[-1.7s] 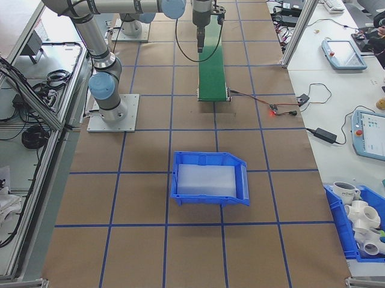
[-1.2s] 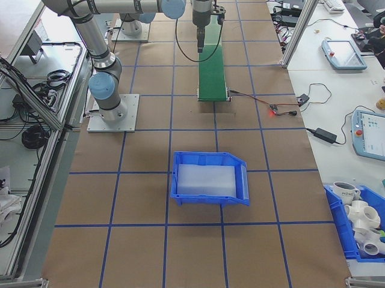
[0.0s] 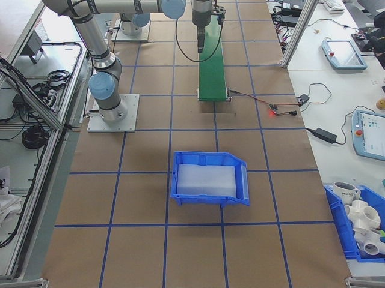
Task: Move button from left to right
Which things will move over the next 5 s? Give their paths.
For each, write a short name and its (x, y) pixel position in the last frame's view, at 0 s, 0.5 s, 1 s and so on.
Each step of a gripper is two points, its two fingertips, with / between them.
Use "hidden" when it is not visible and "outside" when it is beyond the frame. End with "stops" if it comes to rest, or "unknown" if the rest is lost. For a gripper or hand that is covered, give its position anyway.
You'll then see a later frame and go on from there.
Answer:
robot gripper: (200, 53)/(200, 49) (200, 53)/(200, 49) (200, 53)/(200, 49) (200, 53)/(200, 49) (200, 53)/(200, 49) (200, 53)/(200, 49) (201, 54)/(201, 50) (203, 55)/(203, 51) (206, 60)/(206, 57) (209, 69)/(209, 65) (210, 71)/(210, 67)

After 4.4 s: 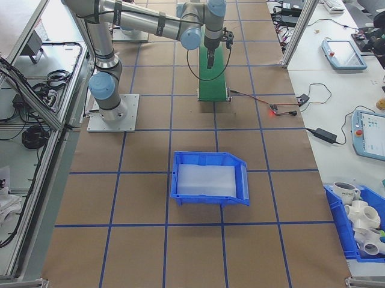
green-capped push button: hidden hidden hidden hidden hidden (211, 72) (213, 76) (215, 80) (216, 89) (215, 122) (214, 146)
robot gripper: (209, 68)/(209, 65) (210, 70)/(210, 67) (210, 72)/(210, 69) (211, 73)/(211, 70) (211, 73)/(211, 70) (212, 73)/(212, 70) (214, 78)/(214, 75) (215, 83)/(215, 79) (217, 92)/(216, 89) (217, 125)/(214, 122) (217, 149)/(212, 145)

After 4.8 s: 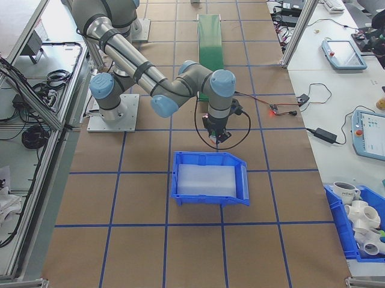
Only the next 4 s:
green-capped push button: (214, 139) (214, 153) (215, 167) (215, 176) stops
robot gripper: (217, 142)/(212, 139) (218, 156)/(212, 153) (218, 169)/(211, 167) (219, 176)/(209, 173) (221, 170)/(203, 163) (219, 142)/(201, 132) (214, 100)/(203, 89) (209, 74)/(203, 65) (203, 49)/(202, 44)

